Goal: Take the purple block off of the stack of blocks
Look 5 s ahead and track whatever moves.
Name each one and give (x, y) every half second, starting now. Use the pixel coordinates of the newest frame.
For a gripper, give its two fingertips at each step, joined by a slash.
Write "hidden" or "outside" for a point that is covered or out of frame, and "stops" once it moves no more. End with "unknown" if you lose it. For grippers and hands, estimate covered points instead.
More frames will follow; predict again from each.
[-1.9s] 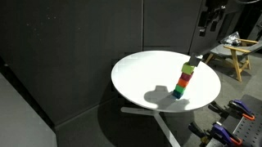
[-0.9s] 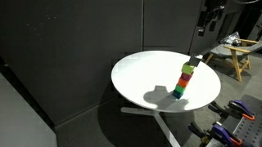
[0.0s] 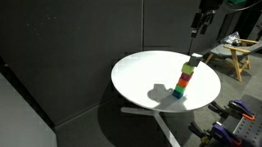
gripper: (203, 35)/(194, 38) (201, 38)/(194, 42) (197, 41)/(192, 45) (197, 44)/(192, 48) (200, 46)/(195, 50) (203, 49)/(197, 53) (202, 51)/(197, 55) (201, 53)/(196, 57) (200, 55)/(195, 59) (198, 58)/(195, 61) (197, 57)/(194, 60)

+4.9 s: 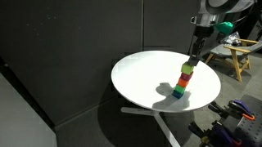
gray block: (194, 60) (194, 55) (197, 52) (201, 52) (203, 54) (205, 59) (206, 61) (205, 62) (205, 63) (207, 63) (207, 66)
gripper: (197, 58)/(194, 61) (198, 53)/(195, 56) (202, 50)/(198, 53) (206, 49)/(202, 52) (208, 52)/(204, 54) (209, 57)/(205, 59) (209, 61)/(205, 63) (209, 61)/(205, 63) (209, 61)/(205, 64) stops

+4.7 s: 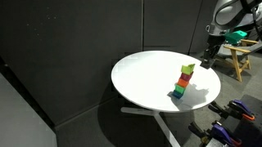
gray block: (207, 64) (207, 67) (207, 70) (208, 74) (209, 76) (211, 78) (211, 78) (210, 79) (210, 80) (209, 81) (208, 82)
gripper: (211, 62)/(206, 64) (209, 64)/(205, 67) (209, 69)/(205, 71) (211, 72)/(207, 74) (212, 75)/(208, 77) (215, 76)/(210, 78) (215, 77)/(211, 79) (214, 78)/(209, 80) (213, 78)/(209, 81) (213, 79)/(209, 81) (215, 77)/(207, 81)

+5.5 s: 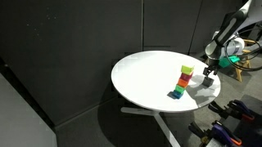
gripper: (215, 75)/(206, 79) (214, 72)/(206, 75) (218, 70)/(210, 74) (224, 67)/(216, 71) (226, 62)/(220, 65) (224, 56)/(218, 60) (217, 55)/(208, 58) (208, 52)/(198, 56) (206, 45)/(197, 49) (220, 41)/(211, 46) (228, 39)/(220, 43)

